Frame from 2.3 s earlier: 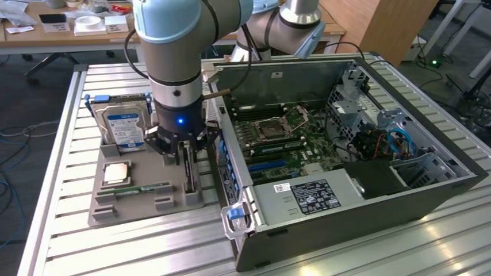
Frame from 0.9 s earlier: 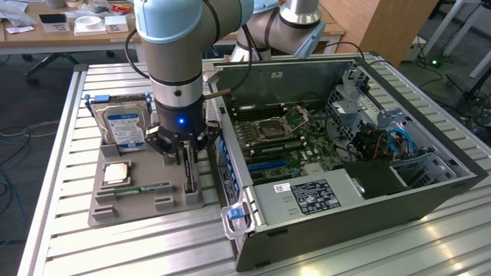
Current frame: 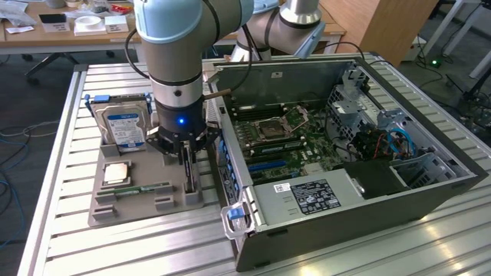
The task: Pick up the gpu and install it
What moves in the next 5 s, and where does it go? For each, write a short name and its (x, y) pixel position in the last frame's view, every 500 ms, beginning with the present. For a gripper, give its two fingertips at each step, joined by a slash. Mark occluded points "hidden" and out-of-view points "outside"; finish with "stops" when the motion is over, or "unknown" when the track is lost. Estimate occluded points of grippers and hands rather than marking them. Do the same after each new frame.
black graphics card: (188, 165) (188, 165) (188, 165) (188, 165) (188, 164) (188, 163) (188, 162) (187, 160) (187, 157) (186, 153) (186, 148)
gripper: (151, 170)/(139, 173) (150, 171)/(139, 173) (149, 171)/(141, 173) (149, 171)/(141, 173) (149, 170)/(140, 172) (149, 169)/(140, 171) (148, 167)/(140, 169) (148, 165)/(139, 167) (147, 162)/(138, 164) (146, 157)/(136, 159) (145, 153)/(135, 155)

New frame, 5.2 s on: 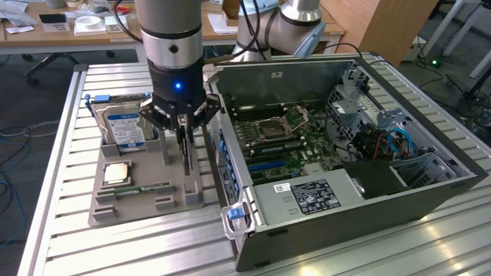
black graphics card: (186, 146) (185, 142) (185, 137) (184, 127) (183, 116) (182, 107) (182, 100) (181, 95) (181, 92) stops
gripper: (144, 151)/(134, 153) (143, 146)/(133, 148) (142, 143)/(132, 145) (137, 124)/(126, 126) (136, 118)/(124, 120) (134, 112)/(123, 114) (133, 106)/(121, 108) (132, 101)/(119, 103) stops

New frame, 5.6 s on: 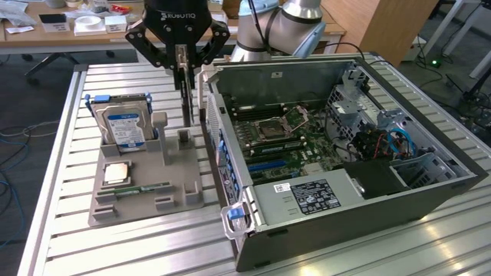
black graphics card: (186, 91) (192, 91) (199, 90) (206, 89) (214, 88) (223, 87) (235, 86) (247, 84) (259, 83) (269, 81) (278, 81)
gripper: (135, 98)/(123, 99) (142, 96)/(129, 98) (149, 95)/(137, 96) (157, 93)/(145, 95) (166, 91)/(154, 93) (176, 89)/(165, 90) (187, 86)/(177, 87) (199, 83)/(189, 85) (212, 80)/(202, 82) (223, 78)/(214, 79) (234, 75)/(224, 76)

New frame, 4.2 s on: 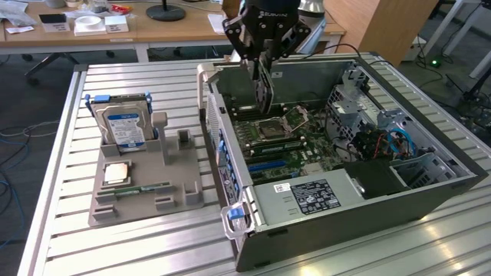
black graphics card: (264, 82) (273, 81) (282, 80) (291, 79) (300, 78) (309, 76) (318, 75) (326, 74) (333, 72) (341, 71) (348, 70)
gripper: (216, 79)/(206, 81) (227, 77)/(218, 78) (238, 74)/(228, 76) (247, 73)/(238, 74) (257, 71)/(248, 72) (267, 69)/(258, 70) (276, 67)/(268, 68) (284, 66)/(276, 67) (292, 64)/(284, 65) (300, 63)/(292, 64) (308, 62)/(301, 63)

